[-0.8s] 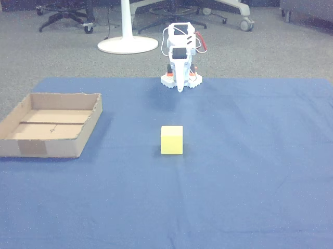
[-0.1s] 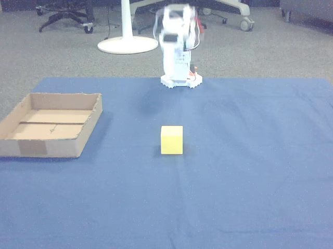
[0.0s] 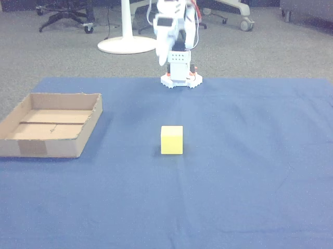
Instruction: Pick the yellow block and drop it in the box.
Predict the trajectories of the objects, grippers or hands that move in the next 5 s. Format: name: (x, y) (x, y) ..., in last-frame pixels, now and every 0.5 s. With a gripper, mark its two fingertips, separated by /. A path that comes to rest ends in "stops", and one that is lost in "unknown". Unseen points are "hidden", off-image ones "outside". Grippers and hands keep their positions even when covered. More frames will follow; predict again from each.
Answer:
yellow block: (172, 140) (172, 140) (172, 141) (171, 138) (173, 83) (125, 96) (76, 109) (27, 121) stops
white robot gripper: (162, 64)/(163, 63) (171, 120)/(172, 117) (172, 136)/(170, 138) (170, 135)/(170, 137) (173, 79)/(173, 84) (135, 75)/(138, 83) (96, 72)/(104, 82) (58, 68)/(70, 81) (178, 86)/(179, 85) (179, 90)/(179, 88) (180, 92)/(180, 90)

